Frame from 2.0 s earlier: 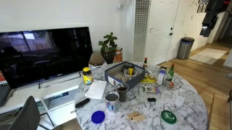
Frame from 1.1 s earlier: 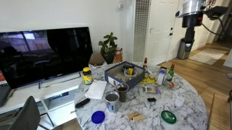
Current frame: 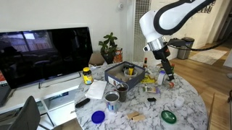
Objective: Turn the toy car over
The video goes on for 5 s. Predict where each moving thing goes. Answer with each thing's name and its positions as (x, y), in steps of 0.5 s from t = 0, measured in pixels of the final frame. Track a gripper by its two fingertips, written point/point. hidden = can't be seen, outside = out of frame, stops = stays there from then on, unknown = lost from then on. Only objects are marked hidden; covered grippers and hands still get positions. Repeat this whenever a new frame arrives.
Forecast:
gripper: (169, 72)/(172, 79) (165, 82)/(168, 89) (154, 95)/(159, 104) (152, 98)/(157, 107) (151, 96)/(157, 104) (149, 97)/(156, 104) (147, 97)/(154, 104) (146, 97)/(153, 103) (147, 98)/(150, 101) (148, 95)/(150, 97) (143, 95)/(146, 97)

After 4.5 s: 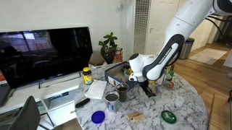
dark green toy car: (152, 95) (149, 97) (146, 98) (146, 100) (145, 101) (145, 101) (146, 101) (148, 101) (153, 100) stops
gripper: (147, 95)/(150, 97) (143, 95)/(145, 97) (142, 97)/(144, 99) (142, 97)/(145, 99) (142, 99)/(145, 101) (142, 99)/(145, 101) (142, 98)/(145, 100) (146, 97)/(149, 99) (151, 97)/(155, 100) (148, 92)/(155, 99) (151, 87)/(155, 94)

